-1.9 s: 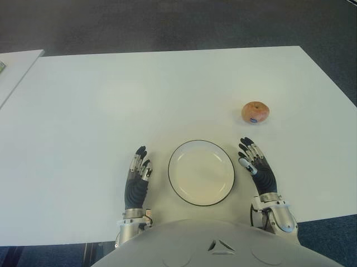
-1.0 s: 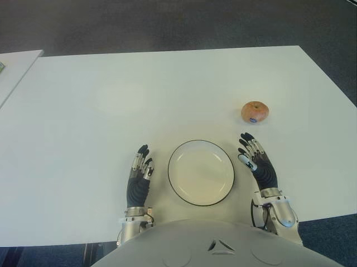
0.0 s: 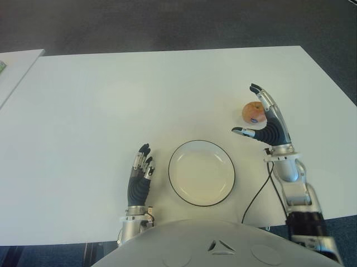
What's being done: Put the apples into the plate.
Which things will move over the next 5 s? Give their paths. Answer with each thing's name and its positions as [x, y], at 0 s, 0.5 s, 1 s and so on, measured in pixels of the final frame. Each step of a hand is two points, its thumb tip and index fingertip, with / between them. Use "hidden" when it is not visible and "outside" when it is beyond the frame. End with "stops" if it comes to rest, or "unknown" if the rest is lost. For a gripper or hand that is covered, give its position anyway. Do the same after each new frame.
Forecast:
right robot hand: [232, 130]/[250, 87] [239, 114]/[251, 75] [242, 107]/[252, 72] [244, 109]/[253, 80] [243, 112]/[252, 84] [240, 114]/[249, 88] [236, 115]/[248, 90] [235, 114]/[250, 90] [236, 113]/[252, 90] [237, 113]/[253, 91] [240, 116]/[256, 97]

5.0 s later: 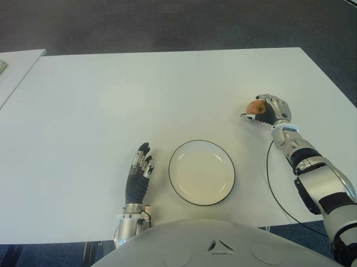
red-yellow apple: [259, 111] [261, 111] [261, 111] [262, 111] [263, 109] [266, 104] [266, 97] [251, 95] [234, 104] [213, 127] [204, 151]
left robot hand: [152, 166]/[146, 144] [153, 166]/[146, 144] [152, 164]/[146, 144] [152, 161]/[145, 144] [151, 161]/[145, 143] [152, 163]/[145, 142] [152, 165]/[145, 142] [153, 160]/[145, 142] [153, 164]/[145, 142] [153, 159]/[145, 142] [154, 158]/[146, 142]
right robot hand: [240, 116]/[256, 97] [243, 117]/[260, 100] [243, 116]/[260, 100] [243, 115]/[261, 100] [244, 112]/[262, 97] [247, 107]/[266, 92] [248, 100]/[266, 85] [235, 101]/[249, 83] [220, 114]/[228, 91] [203, 143]/[203, 114] [199, 173]/[192, 138]

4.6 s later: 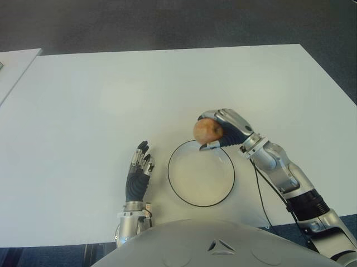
red-yellow apple: [208, 132] [203, 156] [198, 180] [201, 185] [204, 182] [203, 181] [203, 181] [204, 182] [205, 182] [205, 180] [203, 176]
right robot hand: [200, 150]/[198, 120] [199, 179]/[190, 143] [197, 207]/[183, 166] [202, 213]/[186, 172] [205, 210]/[188, 171] [205, 208]/[188, 170] [206, 208]/[188, 171] [208, 209]/[189, 171] [209, 209]/[189, 172] [208, 206]/[190, 169] [205, 201]/[185, 163]

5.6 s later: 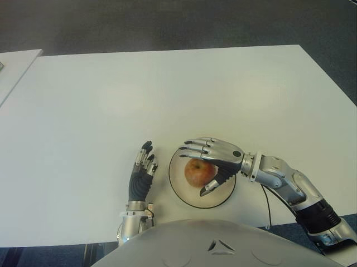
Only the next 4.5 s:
left robot hand: [156, 159]/[148, 142] [155, 159]/[148, 142] [154, 159]/[147, 142] [153, 160]/[145, 143] [148, 162]/[140, 144] [140, 162]/[131, 145] [139, 163]/[130, 146] stops
right robot hand: [200, 195]/[179, 156] [201, 189]/[181, 149] [217, 177]/[199, 139] [257, 154]/[240, 123] [283, 144]/[267, 117] [284, 155]/[268, 127] [281, 165]/[265, 135] [276, 168]/[260, 137] stops

